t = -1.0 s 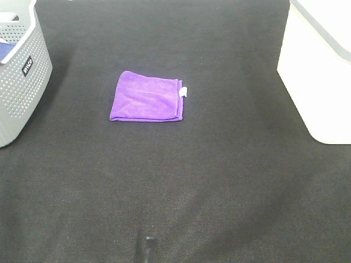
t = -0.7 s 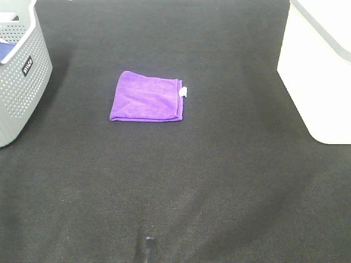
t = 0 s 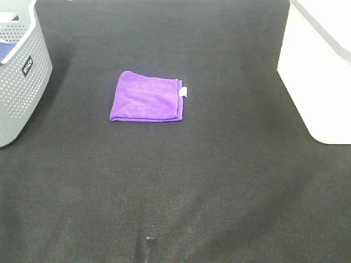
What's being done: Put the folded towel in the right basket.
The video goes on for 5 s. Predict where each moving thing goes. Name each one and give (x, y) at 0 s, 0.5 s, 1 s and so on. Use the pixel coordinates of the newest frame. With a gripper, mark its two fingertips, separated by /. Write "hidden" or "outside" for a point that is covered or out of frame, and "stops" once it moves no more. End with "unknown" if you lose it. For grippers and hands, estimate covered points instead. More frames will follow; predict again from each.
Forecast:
black robot gripper: outside outside outside outside outside outside outside (232, 16)/(283, 23) (192, 61)/(229, 76) (168, 82)/(197, 99) (155, 85)/(180, 102)

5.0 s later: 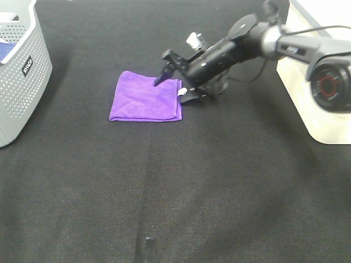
purple folded towel: (146, 98) (145, 97) (144, 97) hidden (350, 42) hidden hidden hidden hidden hidden hidden
black robot gripper: (155, 85)/(180, 102) (157, 89)/(176, 97) (158, 92)/(174, 94) outside outside outside outside outside outside outside outside

